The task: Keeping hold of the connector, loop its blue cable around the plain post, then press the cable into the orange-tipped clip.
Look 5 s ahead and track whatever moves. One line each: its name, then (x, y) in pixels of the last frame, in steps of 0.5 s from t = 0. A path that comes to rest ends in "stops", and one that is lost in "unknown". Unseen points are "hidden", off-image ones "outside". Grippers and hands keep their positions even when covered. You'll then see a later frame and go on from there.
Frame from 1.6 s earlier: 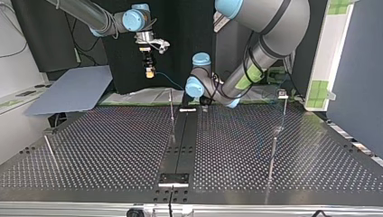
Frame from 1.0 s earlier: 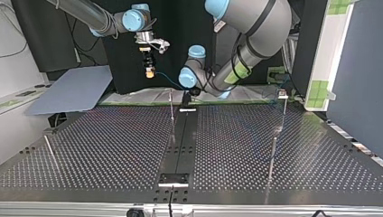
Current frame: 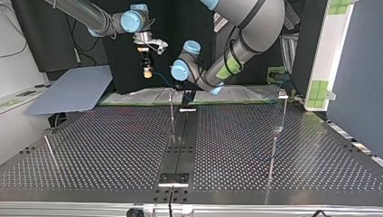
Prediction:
robot's left gripper: (177, 93) (178, 93) (184, 92) (185, 96) (184, 99) (186, 106) (188, 108) (190, 109) (192, 110) (196, 105) (194, 98)
robot's right gripper: (149, 74) (147, 74) (147, 77) (147, 79) (144, 85) (144, 92) (141, 95) stops

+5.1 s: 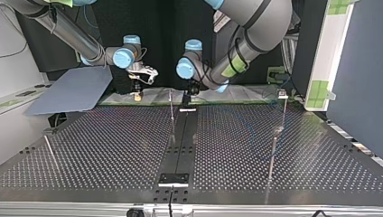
robot's left gripper: (194, 98) (191, 86) (195, 82) (198, 73) (184, 81) (182, 80) (182, 79) (182, 79) (186, 72) (188, 69) (191, 71)
robot's right gripper: (139, 96) (149, 90) (153, 82) (151, 76) (150, 77) (150, 77) (150, 77) (150, 77) (146, 75) (145, 74) (139, 76)

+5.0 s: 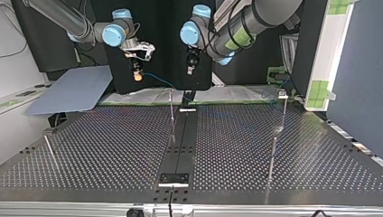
robot's left gripper: (191, 71) (190, 73) (190, 74) (195, 84) (191, 102) (194, 96) (198, 98) (201, 94) (200, 91) (203, 86) (199, 85)
robot's right gripper: (139, 76) (148, 72) (152, 71) stops

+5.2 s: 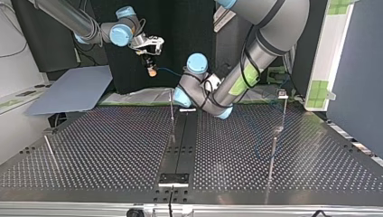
blue cable with connector: (236, 113) (237, 113) (238, 112) (237, 109) (235, 107) (235, 107) (238, 107) (241, 108) (241, 108) (239, 104) (237, 102)
robot's left gripper: (197, 88) (198, 92) (195, 88) (194, 83) (196, 78) (195, 79) (193, 83) (195, 88) (193, 89) (191, 76) (190, 63)
robot's right gripper: (153, 71) (154, 71) (154, 71) (154, 71) (154, 72) (154, 72) (153, 72) (151, 73) (148, 75) (144, 78) (141, 80)

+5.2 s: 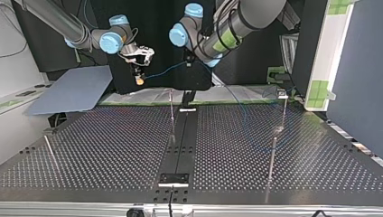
blue cable with connector: (237, 101) (238, 101) (238, 103) (236, 106) (234, 108) (233, 108) (232, 108) (230, 110) (229, 113) (227, 115) (226, 117)
robot's left gripper: (189, 66) (184, 76) (182, 86) (179, 91) (177, 94) (179, 92) (179, 96) (182, 102) (185, 108) (188, 109) (190, 110)
robot's right gripper: (141, 80) (140, 80) (141, 81) (138, 85) (135, 86) (135, 86) (132, 87) (130, 89) (124, 96) (120, 104) (120, 109)

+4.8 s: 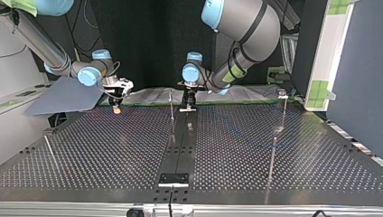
robot's left gripper: (189, 110) (190, 111) (190, 109) (183, 104) (184, 92) (177, 89) (175, 88) (175, 88) (175, 89) (185, 89) (190, 84)

